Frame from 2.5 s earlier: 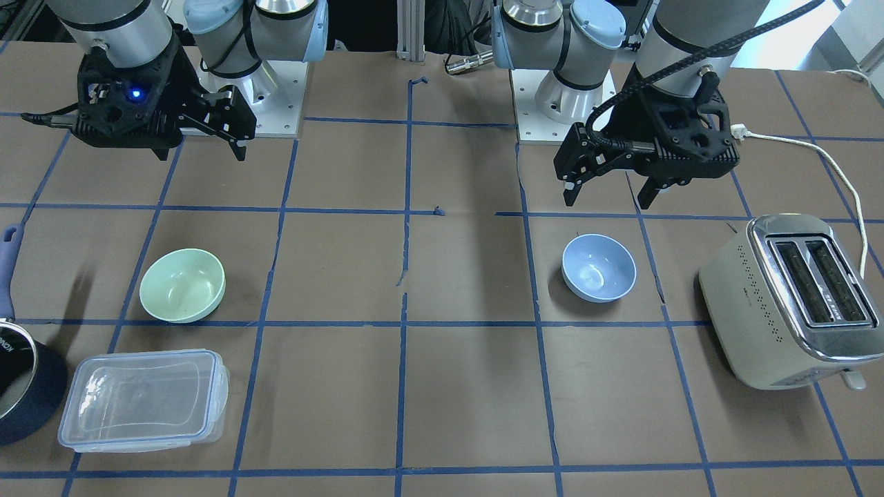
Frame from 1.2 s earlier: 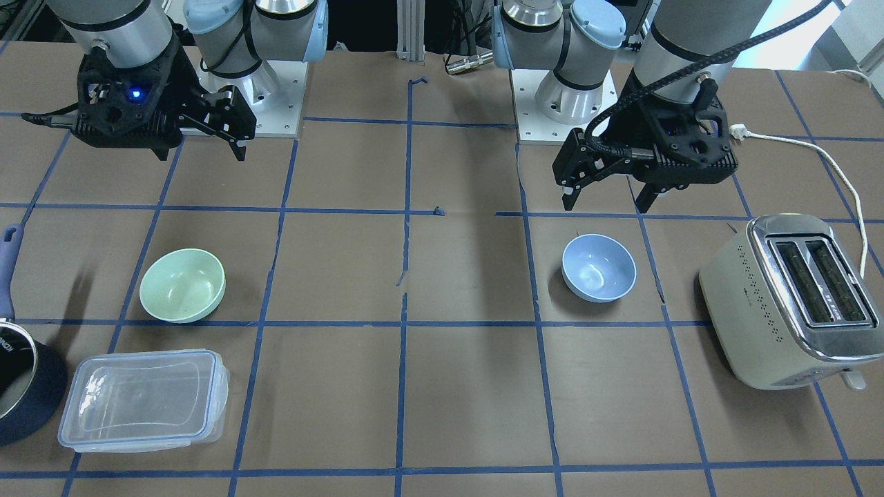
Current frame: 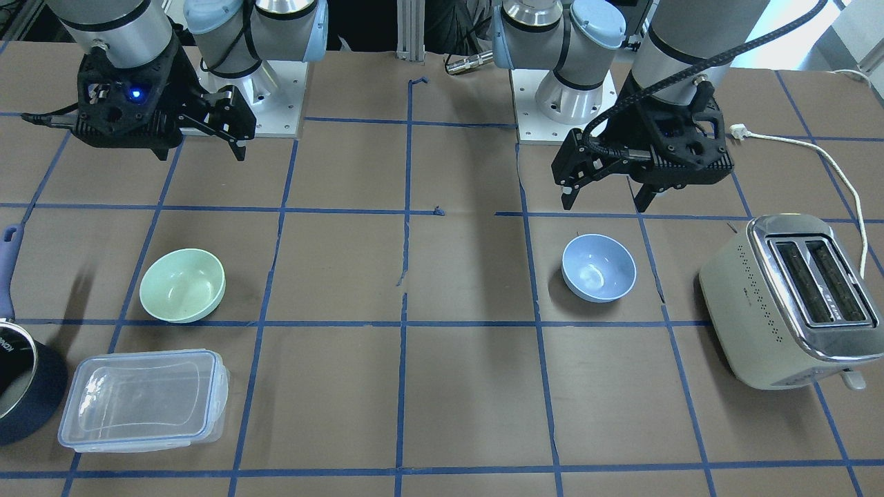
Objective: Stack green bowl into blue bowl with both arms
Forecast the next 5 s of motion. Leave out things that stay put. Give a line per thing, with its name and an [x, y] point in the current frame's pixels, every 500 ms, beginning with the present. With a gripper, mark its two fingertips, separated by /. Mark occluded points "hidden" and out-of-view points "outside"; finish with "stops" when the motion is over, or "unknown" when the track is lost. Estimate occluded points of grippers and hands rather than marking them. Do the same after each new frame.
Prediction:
blue bowl: [598, 268] [598, 268] [595, 268] [593, 268] [585, 269] [555, 273] [501, 284] [439, 297] [399, 306] [395, 309] [392, 311]
robot's left gripper: [640, 204]/[572, 204] [664, 218]/[605, 220] [676, 257]/[627, 254] [643, 261]/[601, 257] [619, 267]/[613, 267] [598, 274]/[595, 274] [508, 291]/[506, 291] [451, 302]/[448, 302] [429, 303]/[427, 303] [453, 312]/[424, 314] [527, 292]/[472, 292]
robot's right gripper: [240, 156]/[170, 155] [240, 156]/[170, 155] [231, 159]/[162, 158] [147, 201]/[81, 191] [117, 258]/[60, 243] [141, 295]/[88, 284] [159, 303]/[109, 295] [170, 302]/[124, 295] [179, 299]/[135, 292] [166, 298]/[155, 296] [154, 299]/[151, 298]

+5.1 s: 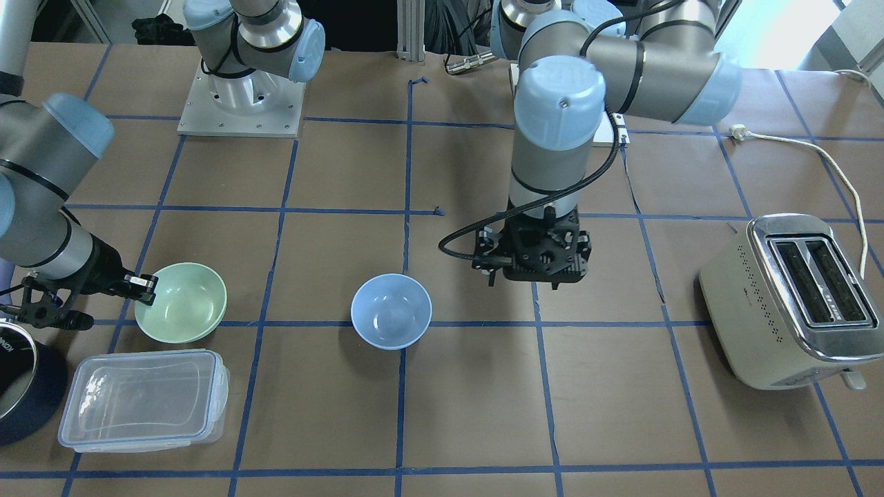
green bowl: [181, 302] [237, 303] [292, 303] [336, 304] [360, 303] [383, 302] [389, 303] stops
robot's left gripper: [552, 282]/[495, 281] [633, 223]/[573, 225] [624, 207]/[563, 207] [620, 206]/[559, 206] [623, 203]/[559, 203] stops
robot's right gripper: [153, 299]/[150, 298] [160, 297]/[157, 296] [230, 305]/[227, 305] [322, 297]/[319, 296] [352, 298]/[349, 297] [355, 298]/[352, 298] [356, 298]/[350, 297] [358, 308]/[315, 302] [283, 304]/[223, 291] [234, 236]/[167, 229] [238, 176]/[168, 172]

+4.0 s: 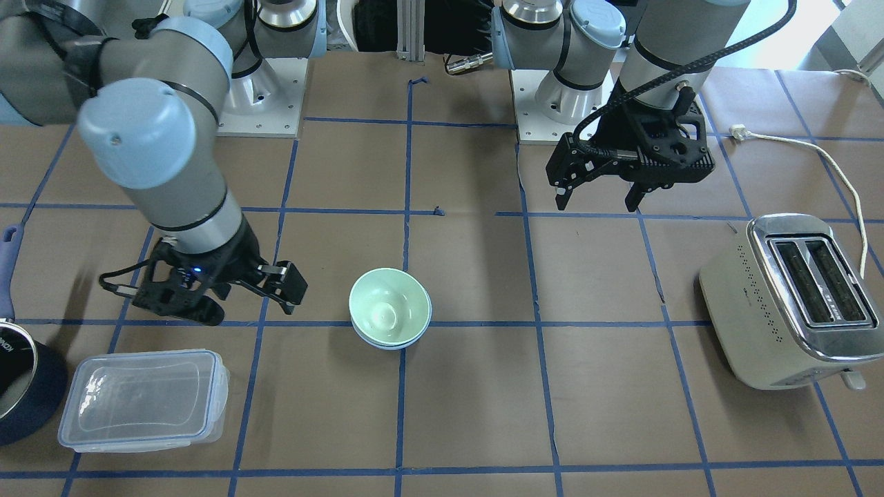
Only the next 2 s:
robot's right gripper: [294, 306]/[235, 294] [235, 245]/[168, 237] [237, 178]/[168, 174] [238, 161]/[168, 158] [238, 159]/[168, 156]

